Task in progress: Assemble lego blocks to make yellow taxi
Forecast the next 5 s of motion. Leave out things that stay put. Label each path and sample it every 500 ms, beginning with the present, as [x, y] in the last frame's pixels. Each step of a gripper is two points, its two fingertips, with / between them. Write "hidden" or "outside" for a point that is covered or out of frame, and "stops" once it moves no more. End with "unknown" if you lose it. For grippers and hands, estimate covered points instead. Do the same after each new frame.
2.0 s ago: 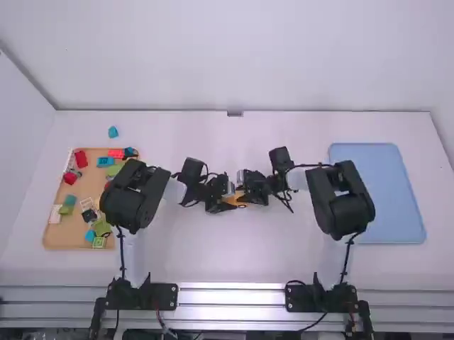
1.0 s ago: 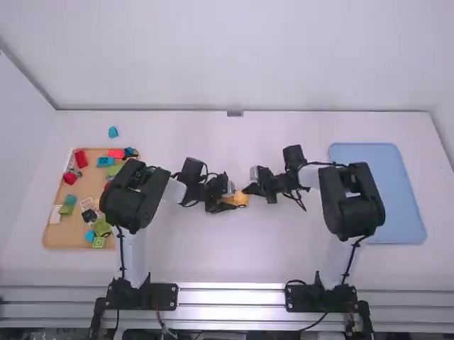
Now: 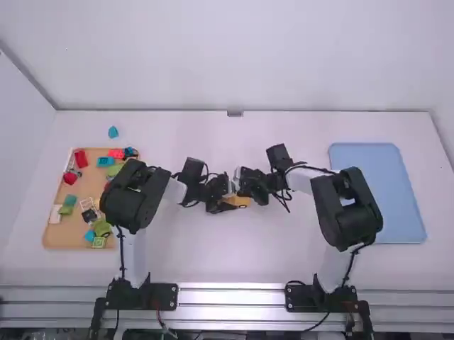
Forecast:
robot's left gripper: [235, 192]/[236, 207] [236, 193]/[237, 208] [235, 193]/[236, 208] [235, 191]/[236, 208] [220, 188]/[225, 212] [170, 159]/[195, 178] [109, 168]/[143, 160] [91, 176]/[120, 163] [89, 193]/[115, 179] [84, 198]/[104, 187] [92, 200]/[105, 193]
robot's right gripper: [240, 195]/[240, 195] [240, 196]/[240, 196] [240, 194]/[241, 192] [251, 186]/[257, 160] [252, 184]/[262, 160] [252, 175]/[263, 151] [251, 174]/[263, 151] [249, 177]/[258, 151] [254, 176]/[260, 149] stops

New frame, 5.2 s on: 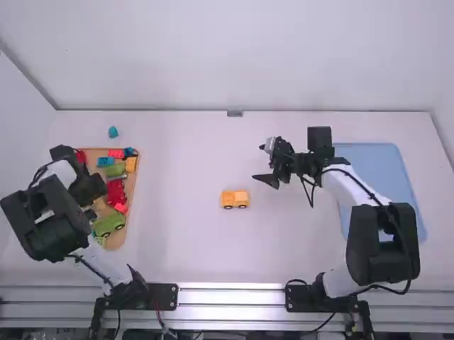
small yellow block: [99, 203] [99, 203] [101, 206] [100, 205] [100, 204] [101, 205] [103, 207] [104, 208] [105, 208] [104, 203] [160, 181]
robot's left gripper: [93, 201]/[105, 194] [92, 202]/[105, 195] [92, 203]/[104, 196] [93, 203]/[105, 197] [95, 200]/[107, 194] [94, 203]/[106, 196] [98, 204]/[109, 197] [98, 205]/[109, 199] [100, 206]/[109, 200] [99, 203]/[106, 198] [155, 176]/[163, 175]

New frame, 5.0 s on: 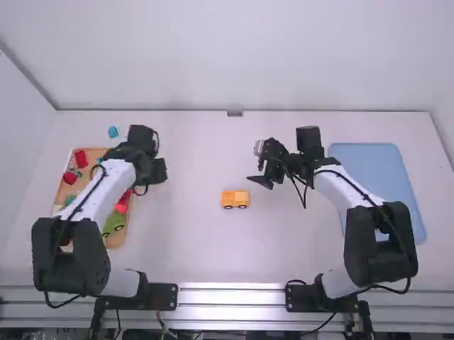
small yellow block: [160, 181] [187, 190] [199, 195] [201, 195] [203, 197] [204, 200] stops
robot's left gripper: [155, 176]/[163, 175] [194, 188]/[202, 188] [192, 193]/[199, 189] [200, 201]/[203, 194] [203, 204]/[203, 196] [203, 212]/[204, 187] [195, 211]/[201, 186] [164, 167]/[195, 163] [177, 154]/[195, 176] [183, 175]/[185, 200] [195, 172]/[197, 199]

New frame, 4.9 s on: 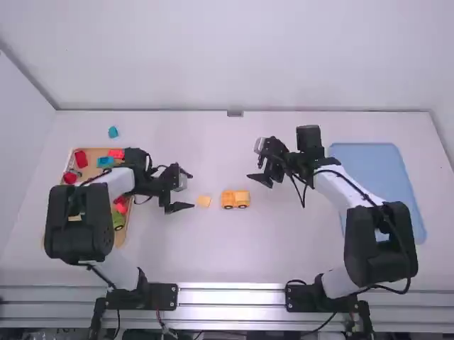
small yellow block: [204, 201] [204, 201] [205, 202] [205, 202] [206, 203] [212, 194] [224, 192] [227, 194] stops
robot's left gripper: [194, 177]/[195, 205] [204, 184]/[206, 209] [203, 191]/[204, 210] [206, 199]/[207, 210] [206, 200]/[206, 207] [211, 190]/[211, 198] [226, 189]/[226, 196] [227, 190]/[227, 197] stops
robot's right gripper: [248, 175]/[256, 147] [247, 174]/[255, 148] [247, 175]/[255, 148] [247, 175]/[255, 148] [247, 175]/[255, 148] [253, 189]/[258, 161] [245, 204]/[247, 178] [237, 212]/[237, 186] [236, 211]/[237, 185] [235, 207]/[235, 194] [235, 208]/[235, 194]

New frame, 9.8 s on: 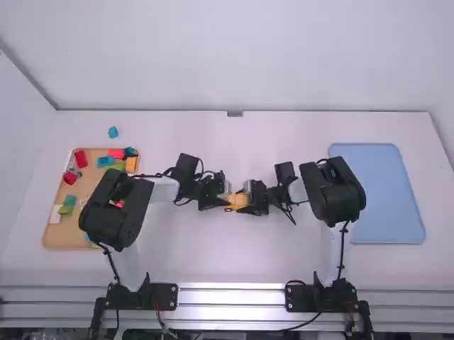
robot's left gripper: [229, 194]/[230, 204] [228, 190]/[229, 203] [230, 196]/[230, 196] [233, 200]/[233, 200] [230, 199]/[230, 199] [202, 148]/[214, 173] [155, 142]/[182, 150] [103, 151]/[135, 145] [124, 156]/[138, 155] [126, 162]/[138, 161] [122, 167]/[131, 165]
robot's right gripper: [237, 209]/[236, 195] [237, 209]/[236, 195] [237, 209]/[236, 195] [237, 209]/[237, 195] [236, 210]/[236, 195] [236, 210]/[237, 188] [254, 206]/[259, 183] [259, 194]/[266, 169] [254, 198]/[259, 172] stops

